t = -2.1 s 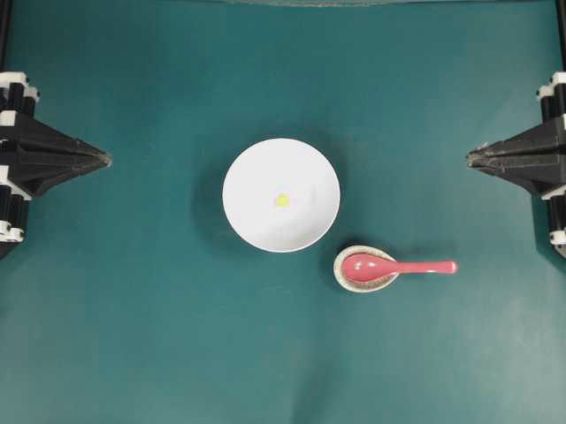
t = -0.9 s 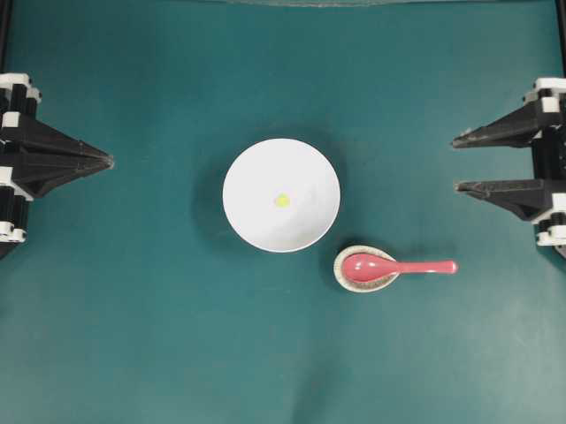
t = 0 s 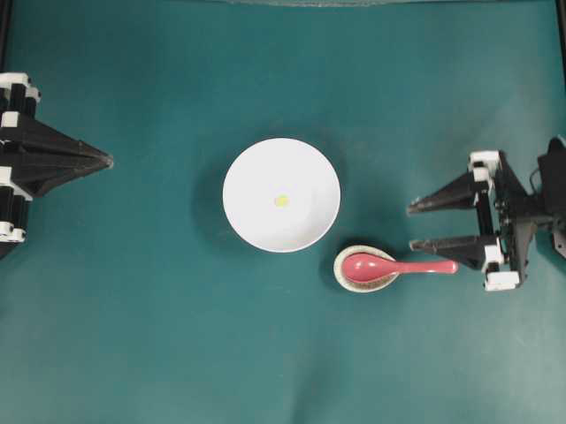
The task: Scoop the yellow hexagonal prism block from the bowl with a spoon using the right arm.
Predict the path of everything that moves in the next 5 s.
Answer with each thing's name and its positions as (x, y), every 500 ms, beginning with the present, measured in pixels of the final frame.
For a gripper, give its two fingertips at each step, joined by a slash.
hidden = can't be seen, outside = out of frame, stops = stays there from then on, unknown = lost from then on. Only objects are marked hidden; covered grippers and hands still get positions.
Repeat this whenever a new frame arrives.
red spoon: (394, 267) (394, 267) (394, 267) (394, 267) (394, 267) (393, 268) (391, 268) (379, 240) (367, 212) (348, 188) (327, 190)
robot's right gripper: (423, 256)/(416, 199) (421, 284)/(415, 229) (417, 290)/(412, 238) (418, 287)/(414, 239) (417, 286)/(413, 241) (415, 284)/(411, 246) (414, 281)/(410, 250) (415, 270)/(412, 237) (391, 233)/(390, 199) (366, 195)/(369, 164) (338, 200)/(340, 170)

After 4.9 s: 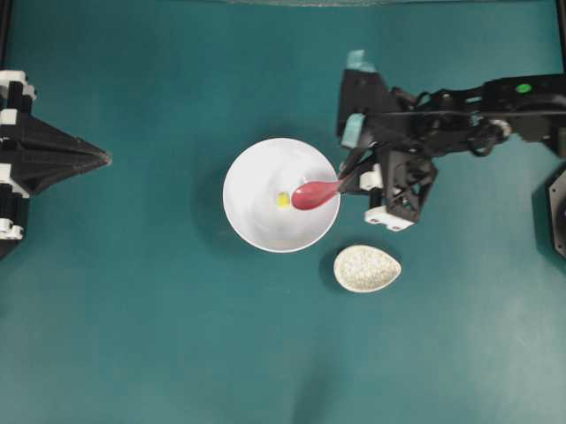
red spoon: (328, 189) (323, 194) (315, 194) (308, 194) (299, 194) (288, 195) (277, 196) (287, 187) (292, 177) (306, 161) (310, 159)
yellow hexagonal block: (281, 201) (281, 201) (274, 201) (267, 201) (260, 200) (250, 200) (241, 200) (251, 189) (253, 177) (262, 159) (270, 158)
robot's right gripper: (342, 198)/(345, 168) (335, 203)/(337, 174) (324, 199)/(328, 170) (312, 195)/(316, 166) (311, 203)/(314, 174) (288, 204)/(292, 174) (288, 206)/(292, 176) (300, 200)/(306, 169) (307, 194)/(313, 161) (326, 179)/(331, 142) (338, 175)/(342, 139)

